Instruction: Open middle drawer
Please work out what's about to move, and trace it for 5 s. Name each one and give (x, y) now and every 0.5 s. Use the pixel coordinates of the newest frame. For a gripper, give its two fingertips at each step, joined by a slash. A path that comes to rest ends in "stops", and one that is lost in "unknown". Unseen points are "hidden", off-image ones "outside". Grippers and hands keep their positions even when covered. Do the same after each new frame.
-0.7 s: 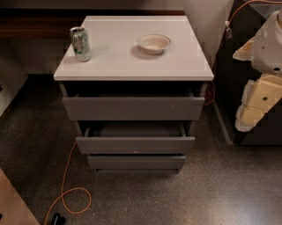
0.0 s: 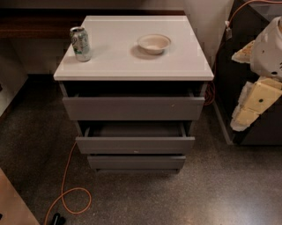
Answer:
robot gripper: (233, 58)/(236, 128) (220, 71)/(221, 135) (207, 83)/(207, 142) (193, 93)/(194, 148) (190, 98)/(191, 150) (184, 105)/(187, 155) (178, 115)/(182, 161) (173, 123)/(177, 163) (167, 129)/(170, 157) (164, 136)/(165, 147) (165, 136)/(164, 139)

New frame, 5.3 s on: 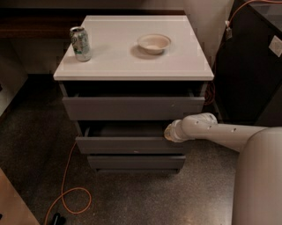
gray drawer: (136, 120) (136, 120) (136, 120) (136, 121) (136, 125) (136, 129) (135, 132) (135, 137) (135, 139) (135, 143) (135, 147)
robot gripper: (165, 134)/(165, 136) (163, 131)/(163, 134) (161, 132)/(161, 134) (160, 133)/(160, 136) (159, 138)/(159, 141) (159, 143)/(159, 146) (157, 148)/(157, 151) (156, 152)/(156, 155) (155, 156)/(155, 158) (154, 160)/(154, 163) (153, 165)/(153, 167)

